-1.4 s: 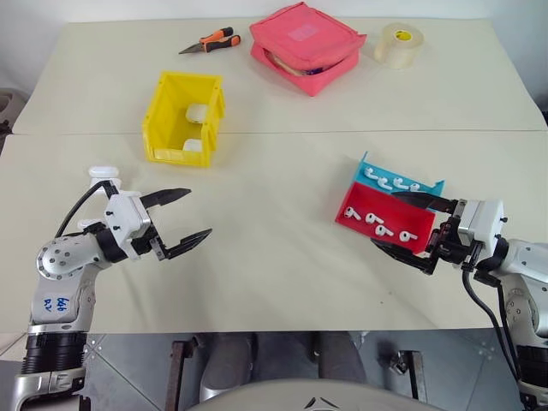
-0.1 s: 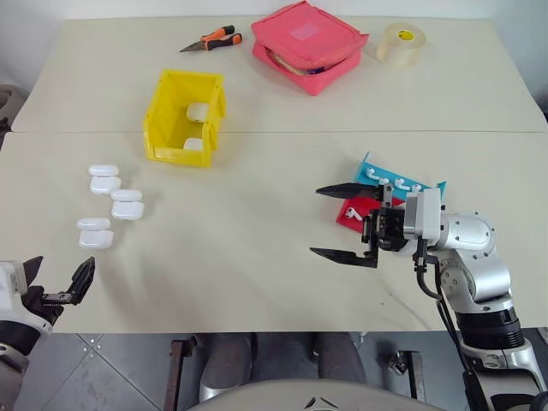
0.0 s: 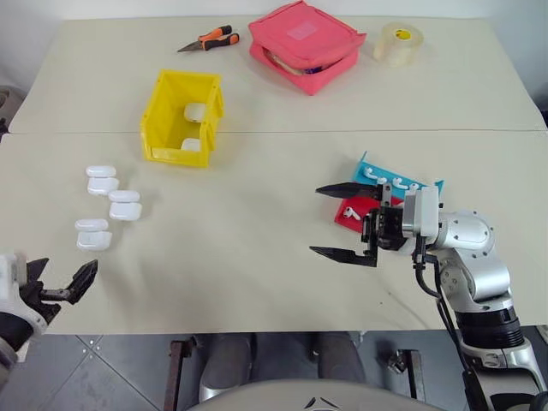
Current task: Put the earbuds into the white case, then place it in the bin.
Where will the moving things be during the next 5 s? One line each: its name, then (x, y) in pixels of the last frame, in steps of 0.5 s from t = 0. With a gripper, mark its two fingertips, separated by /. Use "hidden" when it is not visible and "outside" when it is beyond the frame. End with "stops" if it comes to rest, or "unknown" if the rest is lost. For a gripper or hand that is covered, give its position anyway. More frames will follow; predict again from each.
white earbud charging case: (94, 234) (93, 234) (91, 234) (91, 235) (102, 222) (205, 199) (301, 198) (323, 210) (330, 212) stops
left gripper: (49, 258)/(97, 260) (57, 251)/(103, 253) (65, 244)/(108, 246) (72, 239)/(112, 241) (85, 222)/(126, 231) (194, 193)/(225, 217) (295, 188)/(317, 224) (316, 198)/(336, 236) (323, 199)/(343, 238) stops
right gripper: (315, 190)/(309, 247) (313, 189)/(306, 245) (310, 188)/(302, 244) (308, 187)/(300, 242) (317, 187)/(309, 242) (368, 194)/(350, 245) (442, 238)/(413, 277) (425, 223)/(404, 263) (415, 223)/(405, 253) (411, 227)/(404, 251) (409, 231)/(405, 244)

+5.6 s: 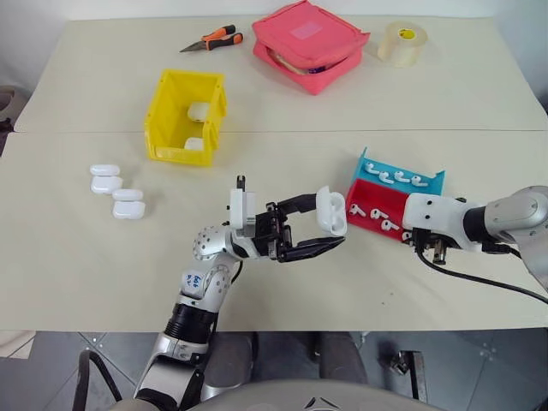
white earbud charging case: (331, 212) (324, 207) (317, 202) (311, 199) (309, 197) (311, 199) (293, 195) (276, 193) (280, 193) stops
white earbud: (410, 237) (377, 216) (345, 195) (319, 177) (316, 182) (317, 189) (299, 186) (281, 184) (285, 183) stops
left gripper: (325, 199)/(345, 239) (318, 197)/(337, 234) (310, 194)/(329, 230) (305, 192)/(323, 226) (303, 190)/(321, 225) (305, 192)/(322, 227) (287, 187)/(305, 222) (270, 186)/(290, 217) (273, 185)/(294, 216) (275, 186)/(297, 217) (277, 184)/(299, 216)
right gripper: (408, 233)/(406, 242) (376, 210)/(372, 221) (344, 188)/(337, 199) (319, 169)/(311, 182) (316, 173)/(308, 186) (329, 165)/(311, 195) (405, 189)/(376, 226) (459, 202)/(427, 235) (435, 173)/(415, 207) (415, 158)/(405, 190) (405, 170)/(401, 187)

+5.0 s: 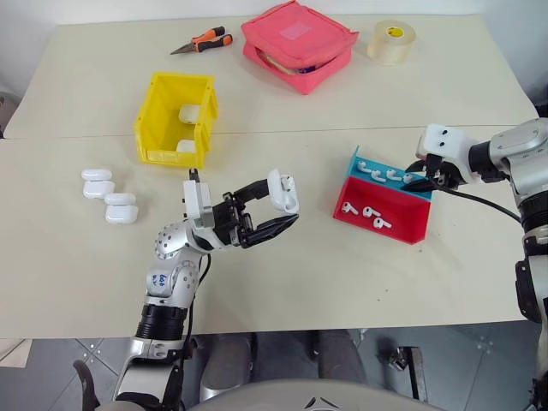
white earbud charging case: (283, 192) (284, 192) (284, 192) (284, 192) (288, 194) (287, 193) (290, 191) (293, 192) (295, 192) (290, 191) (285, 190)
white earbud: (288, 182) (288, 182) (289, 182) (289, 182) (292, 186) (292, 183) (296, 182) (299, 182) (301, 182) (295, 182) (290, 181)
white earbud: (410, 179) (409, 179) (409, 179) (408, 179) (394, 176) (325, 186) (314, 190) (308, 191) (303, 191) (308, 166) (313, 140)
left gripper: (277, 184)/(299, 216) (277, 184)/(300, 215) (277, 184)/(300, 215) (277, 184)/(300, 216) (282, 187)/(302, 220) (281, 185)/(300, 218) (285, 184)/(304, 217) (287, 186)/(306, 218) (289, 187)/(308, 218) (284, 185)/(303, 217) (279, 184)/(298, 215)
right gripper: (405, 170)/(401, 187) (406, 173)/(404, 185) (407, 173)/(405, 184) (408, 173)/(405, 183) (395, 174)/(390, 187) (325, 181)/(319, 193) (314, 185)/(307, 198) (308, 186)/(302, 198) (303, 186)/(297, 199) (328, 186)/(319, 205) (354, 187)/(340, 211)

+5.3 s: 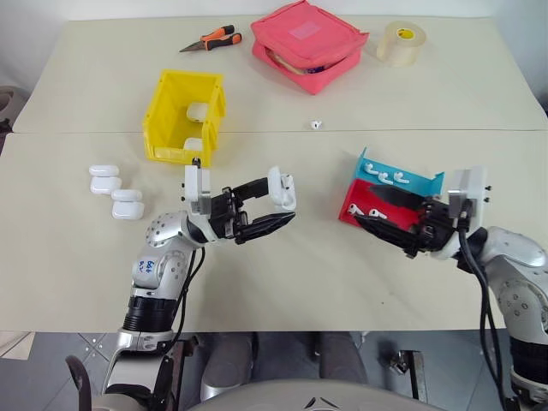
white earbud charging case: (282, 189) (281, 191) (285, 191) (291, 190) stops
white earbud: (287, 181) (286, 182) (290, 182) (296, 181) (295, 179) (295, 179) (296, 181) stops
white earbud: (401, 178) (398, 177) (397, 177) (396, 178) (395, 178) (394, 178) (380, 171) (357, 159) (319, 172) (309, 183) (301, 193)
left gripper: (276, 183)/(295, 214) (275, 185)/(295, 215) (279, 185)/(300, 216) (284, 183)/(306, 215) (283, 182)/(305, 213) (283, 182)/(304, 213) (284, 183)/(305, 215) (287, 185)/(307, 217) (290, 181)/(310, 213) (291, 181)/(311, 212) (288, 183)/(306, 213)
right gripper: (369, 187)/(353, 215) (416, 177)/(394, 210) (426, 161)/(405, 198) (399, 152)/(390, 188) (393, 165)/(390, 186) (392, 171)/(389, 183) (379, 165)/(374, 177) (359, 155)/(351, 168) (320, 167)/(312, 180) (310, 179)/(303, 191) (301, 185)/(297, 201)

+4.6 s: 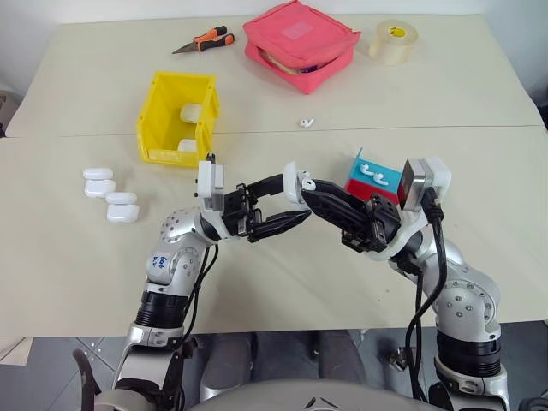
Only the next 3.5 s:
white earbud charging case: (297, 186) (293, 187) (281, 197) (287, 208) (289, 206) (239, 183) (152, 126) hidden
white earbud: (303, 177) (299, 180) (286, 188) hidden hidden hidden hidden hidden
white earbud: (307, 185) (300, 195) (288, 205) hidden hidden hidden hidden hidden
left gripper: (291, 181)/(311, 212) (288, 183)/(305, 213) (276, 188)/(291, 220) (284, 194)/(292, 228) (287, 190)/(296, 224) (228, 176)/(250, 199) (138, 131)/(170, 133) (153, 103)/(190, 106)
right gripper: (308, 181)/(301, 193) (300, 186)/(295, 203) (338, 195)/(329, 221) (302, 202)/(300, 211) (310, 218)/(310, 221) (360, 190)/(340, 226) (361, 170)/(335, 218) (354, 159)/(328, 208)

